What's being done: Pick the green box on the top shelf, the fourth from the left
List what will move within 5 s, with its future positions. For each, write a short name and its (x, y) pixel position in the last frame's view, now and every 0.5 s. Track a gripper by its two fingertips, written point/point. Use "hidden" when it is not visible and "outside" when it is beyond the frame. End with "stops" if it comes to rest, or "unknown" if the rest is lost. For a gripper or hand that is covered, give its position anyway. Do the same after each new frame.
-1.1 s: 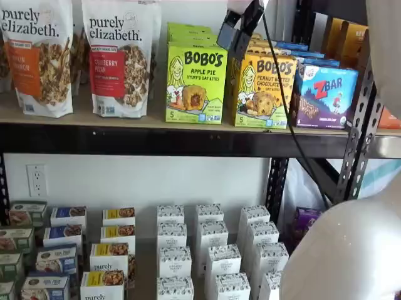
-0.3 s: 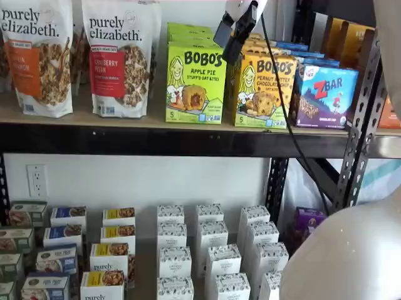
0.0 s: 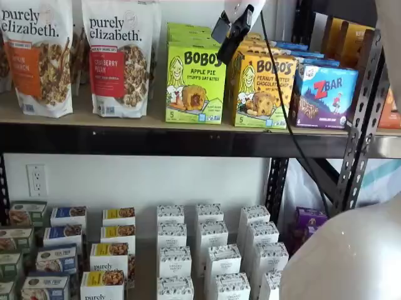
robot gripper: (222, 62)/(219, 55) (220, 61)/(217, 54) (219, 58)/(217, 51) (214, 58)/(212, 51) (209, 58)/(206, 51) (203, 58)/(202, 51) (203, 63)/(202, 55) (205, 67)/(203, 59) (206, 70)/(204, 62) (205, 73)/(203, 64) (203, 75)/(202, 66)

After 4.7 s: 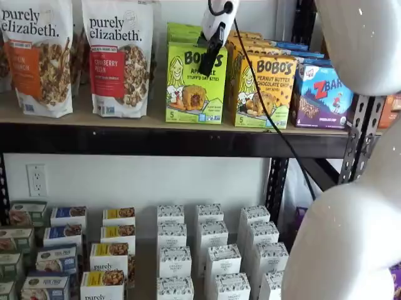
green Bobo's apple pie box: (196, 84) (196, 84) (196, 84) (196, 84) (196, 83) (195, 83) (195, 82) (196, 79) (199, 75) (203, 72) (214, 72)
robot gripper: (204, 74)/(202, 66) (203, 76)/(202, 67) (203, 76)/(202, 67) (203, 76)/(202, 67) (203, 75)/(201, 68) (202, 75)/(201, 68) (201, 75)/(200, 69) (203, 71)/(201, 66) (206, 66)/(204, 61) (211, 62)/(209, 57) (222, 61)/(220, 56)

